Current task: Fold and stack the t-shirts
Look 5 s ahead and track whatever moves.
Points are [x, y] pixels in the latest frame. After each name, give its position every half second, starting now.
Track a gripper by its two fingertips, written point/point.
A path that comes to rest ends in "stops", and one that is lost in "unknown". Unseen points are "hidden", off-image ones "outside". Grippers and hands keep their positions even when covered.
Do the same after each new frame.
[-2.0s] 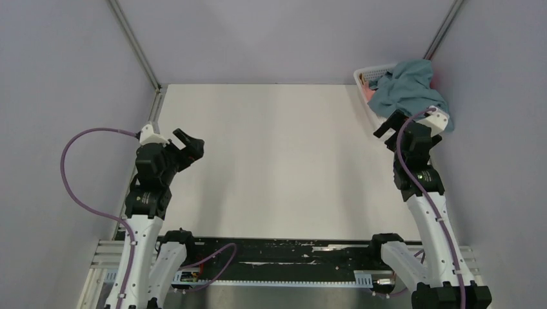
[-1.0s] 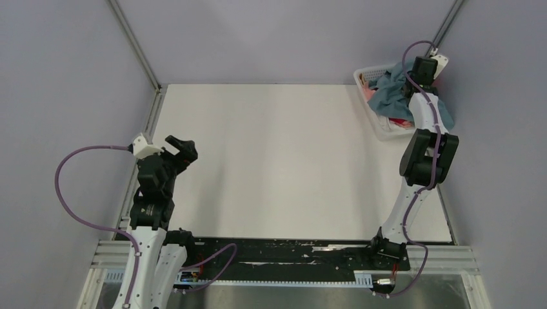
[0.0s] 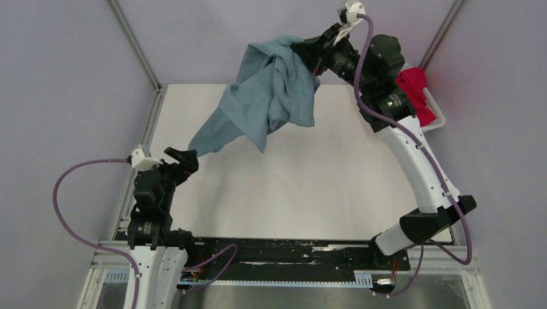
blue-grey t-shirt: [265, 94] [295, 158] [295, 159] [295, 159] [295, 158] [289, 151] [278, 141] [269, 165] [272, 171] [280, 175] [280, 177]
robot's left gripper: [176, 162]/[194, 149] [188, 174]/[205, 161] [211, 194]/[225, 181] [228, 184]/[228, 184] [224, 180]/[224, 180] [210, 139]/[210, 139] [172, 106]/[172, 106] [117, 114]/[117, 114] [181, 80]/[181, 80] [190, 129]/[208, 117] [206, 142]/[222, 129]
robot's right gripper: [295, 43]/[296, 42] [336, 137]/[361, 139] [332, 144]/[358, 150] [318, 168]/[343, 171] [321, 190]/[325, 190] [339, 137]/[340, 137] [367, 95]/[368, 95] [420, 65]/[421, 63] [329, 48]/[330, 47] [300, 112]/[318, 101] [306, 109]/[325, 94]

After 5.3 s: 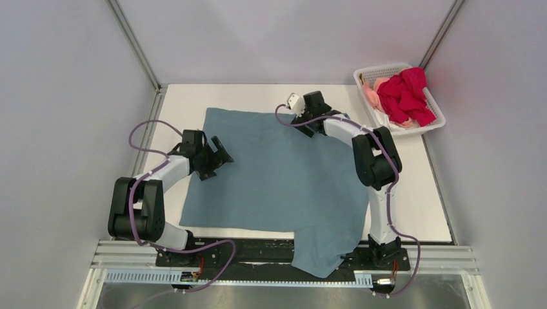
blue-grey t-shirt: [280, 179] [280, 178] [279, 176] [278, 176] [277, 177] [277, 176] [278, 175] [278, 175] [278, 171] [278, 160] [279, 154]
robot's left gripper: [216, 173]/[232, 160] [213, 173]/[230, 159] [211, 173]/[227, 159] [209, 176]/[226, 162] [208, 177]/[225, 164] [206, 178]/[224, 164] [206, 177]/[224, 164] [205, 167]/[223, 155] [210, 170]/[227, 157] [213, 153]/[229, 139] [190, 180]/[206, 162]
robot's right gripper: [311, 129]/[322, 111] [318, 123]/[326, 110] [335, 93]/[342, 86] [316, 106]/[327, 94] [321, 119]/[327, 112] [326, 109]/[327, 108] [325, 95]/[344, 84] [317, 134]/[342, 135] [321, 157]/[344, 161] [321, 132]/[342, 136] [327, 149]/[351, 154]

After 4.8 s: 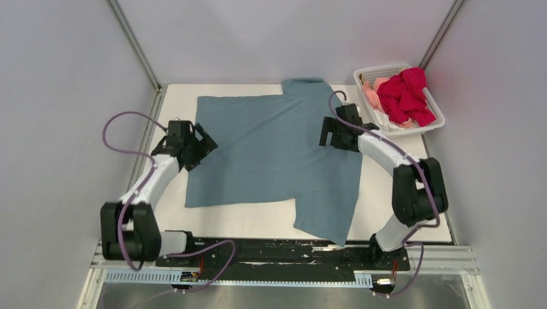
robot's left gripper: [199, 162]/[216, 146] [184, 202]/[199, 183] [185, 204]/[194, 190] [192, 194]/[192, 194] [194, 196]/[194, 196] [194, 197]/[194, 197] [190, 201]/[190, 201] [189, 208]/[189, 208] [191, 202]/[191, 202] [192, 186]/[192, 186] [191, 176]/[191, 176]
robot's right gripper: [324, 143]/[347, 147] [329, 157]/[353, 163] [331, 154]/[355, 160] [333, 159]/[358, 165] [312, 217]/[336, 212] [325, 239]/[336, 237] [333, 242]/[334, 242] [333, 257]/[334, 256] [328, 204]/[329, 204] [333, 160]/[334, 160] [334, 145]/[335, 145]

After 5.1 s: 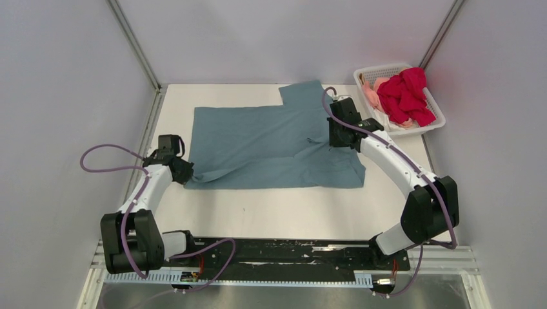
blue-grey t-shirt: [277, 144] [277, 143] [277, 143] [277, 143] [276, 142] [276, 142] [277, 145] [283, 161] [289, 176] [291, 180] [291, 181]
robot's left gripper: [190, 175]/[190, 175] [188, 172]/[188, 172] [178, 177]/[187, 155] [192, 164]/[206, 145] [209, 163]/[224, 148] [187, 148]/[202, 132] [217, 166]/[233, 152] [220, 184]/[234, 170] [224, 207]/[236, 191] [224, 216]/[235, 198] [205, 181]/[222, 164]
robot's right gripper: [335, 142]/[336, 142] [331, 138]/[332, 137] [321, 122]/[339, 117] [307, 141]/[330, 137] [299, 131]/[320, 129] [316, 118]/[338, 118] [308, 158]/[331, 159] [318, 186]/[340, 190] [323, 197]/[346, 203] [327, 196]/[351, 201] [326, 149]/[351, 155]

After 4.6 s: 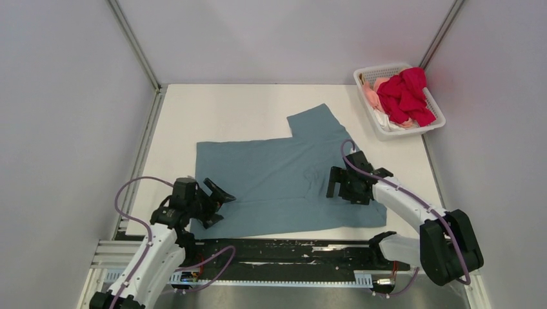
robot's left gripper: [222, 216]/[234, 198] [198, 169]/[214, 151] [189, 150]/[202, 133] [197, 144]/[209, 130] [206, 143]/[211, 138] [210, 144]/[210, 144] [208, 146]/[208, 146] [210, 143]/[210, 143] [207, 144]/[207, 144] [209, 150]/[209, 150] [202, 154]/[212, 148]
robot's right gripper: [328, 196]/[352, 201] [324, 135]/[349, 141] [321, 103]/[342, 108] [320, 103]/[341, 108] [317, 107]/[337, 111] [317, 104]/[337, 107] [316, 104]/[330, 104] [321, 108]/[322, 108] [325, 103]/[326, 103] [327, 114]/[328, 114] [330, 113]/[330, 113]

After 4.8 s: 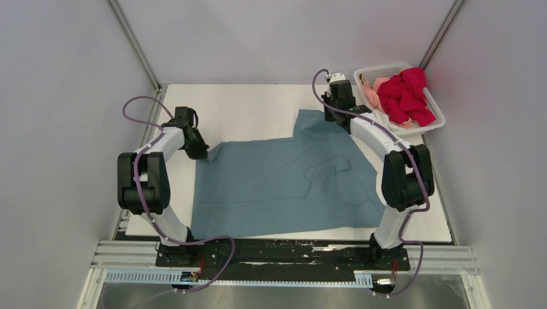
blue-grey t-shirt: [291, 181] [291, 181] [291, 181] [291, 181] [290, 183] [290, 189] [289, 195] [289, 197] [289, 197] [288, 192] [281, 167]
robot's left gripper: [206, 157]/[207, 156] [206, 160]/[217, 153] [212, 161]/[216, 159] [212, 158]/[215, 156] [214, 155]/[214, 155] [210, 165]/[210, 165] [203, 177]/[203, 177] [198, 192]/[199, 191] [188, 190]/[206, 172] [229, 186]/[248, 176] [244, 190]/[261, 179]
robot's right gripper: [329, 113]/[330, 113] [331, 114]/[331, 114] [331, 115]/[332, 114] [332, 115]/[333, 115] [335, 118]/[336, 118] [352, 131]/[353, 131] [363, 149]/[364, 149] [359, 169]/[361, 169] [342, 174]/[369, 182] [329, 188]/[352, 200] [306, 114]/[324, 123]

